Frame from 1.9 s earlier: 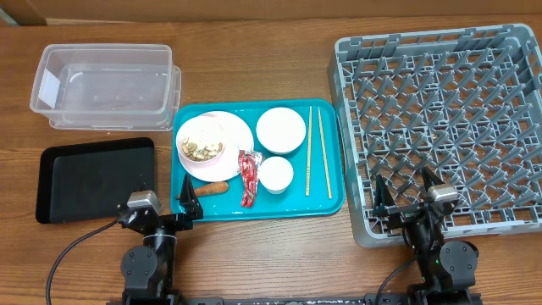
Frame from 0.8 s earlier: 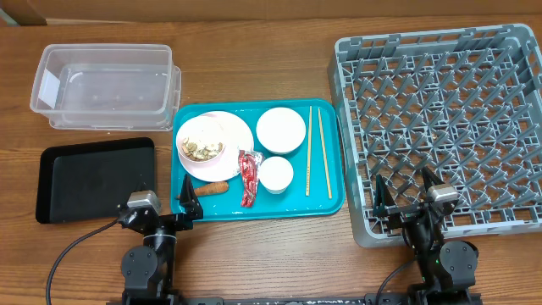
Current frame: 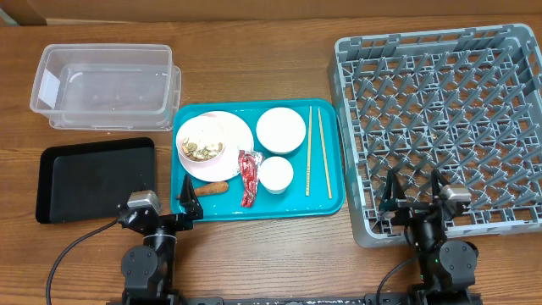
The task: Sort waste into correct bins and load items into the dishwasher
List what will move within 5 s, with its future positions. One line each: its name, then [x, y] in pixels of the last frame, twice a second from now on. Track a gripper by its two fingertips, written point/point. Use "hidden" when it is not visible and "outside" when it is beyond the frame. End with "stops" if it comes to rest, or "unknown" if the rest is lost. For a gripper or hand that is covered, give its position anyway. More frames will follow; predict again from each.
white cup: [276, 175] [276, 175] [276, 175] [278, 171] [290, 154] [302, 136] [314, 122] [331, 123] [347, 123] [354, 121] [417, 113]
robot's left gripper: [143, 184]/[185, 177] [134, 170]/[179, 160] [150, 165]/[196, 155] [185, 151]/[227, 144] [235, 162]/[270, 161] [261, 173]/[262, 173] [300, 110]/[300, 110] [335, 125]/[335, 125] [340, 125]/[340, 125] [340, 125]/[340, 124] [305, 118]/[317, 109]
robot's right gripper: [391, 171]/[432, 171] [408, 155]/[451, 162] [404, 134]/[453, 145] [427, 146]/[472, 165] [434, 146]/[476, 169] [441, 144]/[482, 167] [381, 128]/[402, 123] [364, 134]/[373, 112] [351, 140]/[355, 119] [352, 135]/[354, 119] [359, 123]/[373, 117]

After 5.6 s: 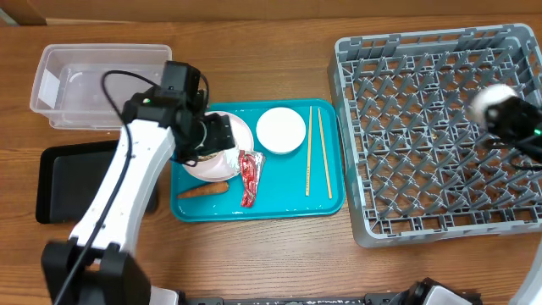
white cup: [492, 104] [494, 134] [496, 164] [497, 181] [497, 181] [497, 181] [497, 181] hidden hidden hidden hidden
robot's left gripper: [199, 151]/[231, 140] [187, 147]/[220, 137] [183, 148]/[225, 136] [183, 147]/[225, 134] [155, 151]/[195, 131] [149, 151]/[189, 130] [149, 149]/[189, 129] [149, 145]/[188, 125] stops
robot's right gripper: [497, 115]/[522, 131] [504, 159]/[525, 179] [493, 156]/[523, 186] [418, 79]/[450, 95] [296, 113]/[327, 108] [303, 131]/[311, 131] [320, 109]/[320, 109] [537, 30]/[537, 30] outside outside [480, 105]/[511, 111]

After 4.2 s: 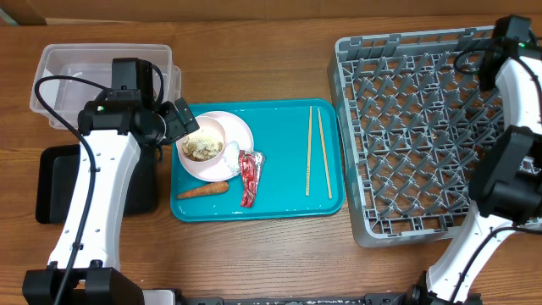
white bowl: hidden hidden hidden [488, 88] [484, 87] [478, 84] [479, 83] [480, 83] hidden hidden hidden
robot's left gripper: [151, 145]/[189, 123] [152, 145]/[190, 122] [153, 145]/[190, 122] [153, 150]/[191, 128] [153, 152]/[191, 130] [153, 150]/[191, 127] [153, 149]/[191, 126] [196, 152]/[238, 142] [233, 182]/[274, 178] [243, 194]/[271, 193] [248, 189]/[249, 189]
robot's right gripper: outside [520, 96]/[523, 97] [463, 100]/[499, 110] [457, 61]/[486, 71] [464, 86]/[474, 90] [489, 82]/[498, 86] [423, 73]/[446, 87] [363, 103]/[393, 109] [412, 108]/[446, 120] stops

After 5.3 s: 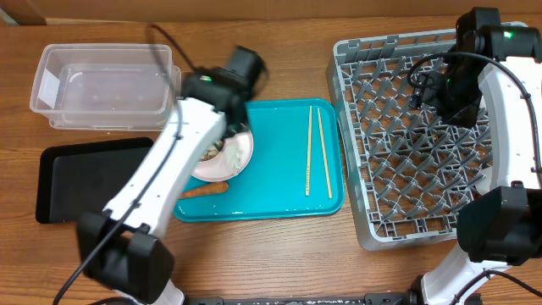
crumpled white napkin: [233, 157] [233, 157] [233, 157] [233, 157] hidden hidden hidden hidden hidden [118, 108] [118, 108]
robot's left gripper: [220, 132]/[220, 132] [132, 87]/[134, 86] [174, 113]/[194, 103] [229, 158]/[254, 152] [225, 168]/[247, 162] [232, 163]/[236, 161] [230, 168]/[230, 168] [217, 109]/[217, 109] [119, 73]/[122, 70] [146, 93]/[166, 77] [216, 130]/[242, 125]

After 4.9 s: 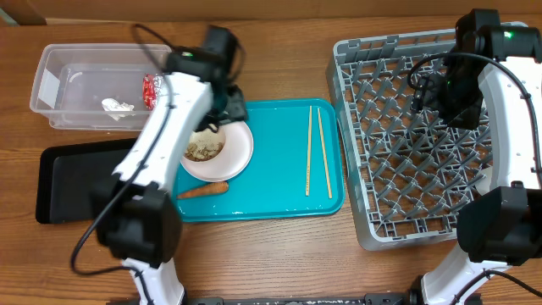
pink bowl: [201, 140] [201, 140] [204, 141] [207, 145] [199, 147] [167, 142] [150, 144] [137, 149] [124, 153] [119, 153] [116, 152]
rice and peanut scraps: [202, 148] [202, 148] [206, 148] [211, 150] [203, 151] [169, 145] [150, 153] [135, 168] [121, 182] [118, 185] [118, 186]
robot's left gripper: [211, 127]/[238, 120] [225, 140]/[237, 138] [228, 139]/[239, 138] [233, 142]/[233, 142] [226, 136]/[226, 136] [186, 126]/[186, 125] [155, 131]/[155, 131] [146, 149]/[146, 149] [120, 149]/[120, 149] [109, 148]/[109, 148] [105, 142]/[104, 142]

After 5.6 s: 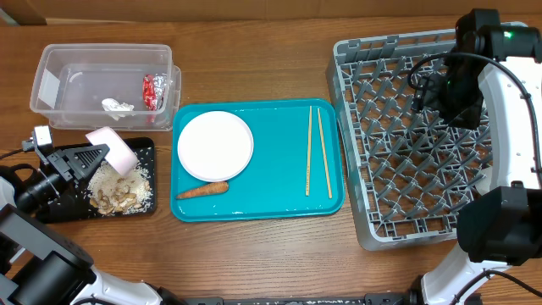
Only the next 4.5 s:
pink bowl: [113, 150] [110, 148] [113, 152] [162, 147] [246, 133] [273, 141] [284, 155] [286, 158] stops
robot's left gripper: [107, 147]/[107, 147] [105, 145]/[105, 145] [107, 148]/[107, 148] [162, 139]/[162, 139] [260, 123]/[260, 123] [299, 162]/[307, 164] [250, 126]/[271, 126] [99, 152]/[141, 118] [67, 159]/[103, 119] [67, 158]/[103, 118]
robot's right gripper: [414, 113]/[449, 124] [414, 113]/[449, 124] [414, 113]/[449, 124] [414, 114]/[449, 125] [414, 114]/[449, 125] [414, 114]/[449, 125] [399, 107]/[432, 117] [321, 117]/[354, 114] [299, 150]/[329, 149] [310, 167]/[319, 167]

